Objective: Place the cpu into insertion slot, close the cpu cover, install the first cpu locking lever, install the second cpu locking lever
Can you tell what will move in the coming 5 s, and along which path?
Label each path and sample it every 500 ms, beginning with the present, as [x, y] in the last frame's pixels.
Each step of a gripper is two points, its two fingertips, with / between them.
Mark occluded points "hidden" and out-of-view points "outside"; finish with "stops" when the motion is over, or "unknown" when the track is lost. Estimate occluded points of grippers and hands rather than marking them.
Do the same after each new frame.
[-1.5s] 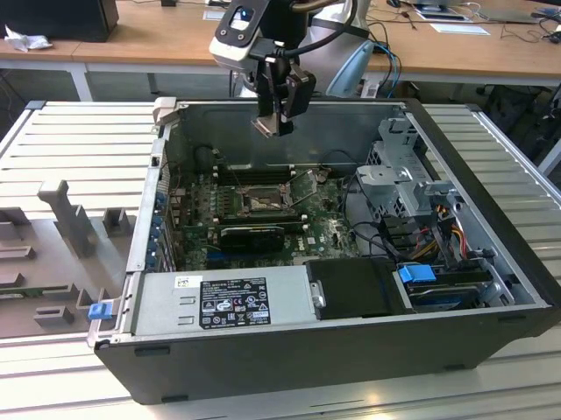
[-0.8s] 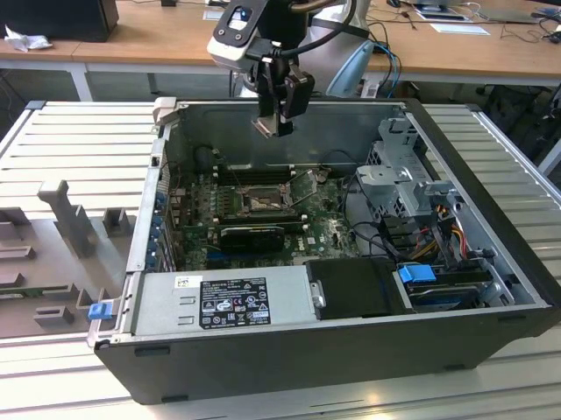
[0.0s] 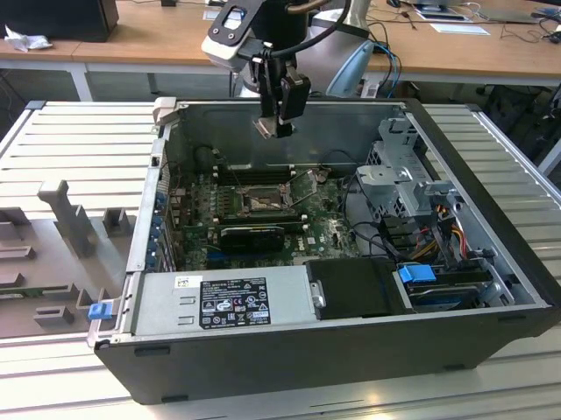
square silver cpu: [274, 126] [274, 127] [274, 129] [275, 129] [275, 130] [276, 132] [276, 134] [276, 137] [276, 139] [275, 142] [275, 144]
gripper: [282, 136]/[270, 120] [281, 138]/[270, 121] [281, 140]/[270, 122] [281, 140]/[271, 123] [280, 141]/[273, 124] [279, 142]/[274, 124] [278, 143]/[275, 125] [277, 148]/[275, 130] [277, 151]/[275, 133] stops

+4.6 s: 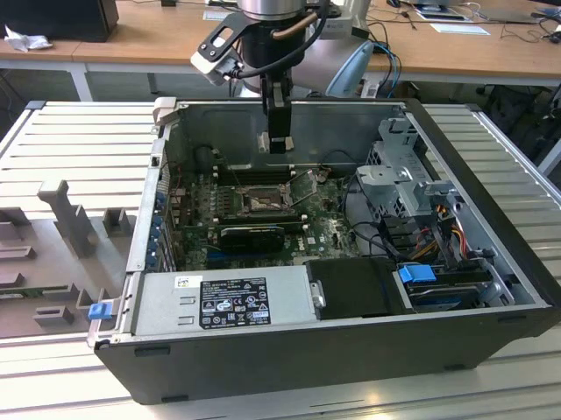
square silver cpu: [275, 143] [275, 144] [275, 146] [275, 148] [275, 149] [274, 151] [274, 152] [273, 154] [273, 157] [272, 164] [272, 168]
gripper: [277, 154]/[274, 136] [277, 155]/[274, 137] [277, 157]/[274, 139] [276, 159]/[274, 141] [276, 160]/[274, 142] [276, 161]/[273, 143] [275, 162]/[273, 144] [275, 164]/[273, 146] [274, 169]/[272, 151] [273, 175]/[271, 157] [273, 180]/[271, 162]

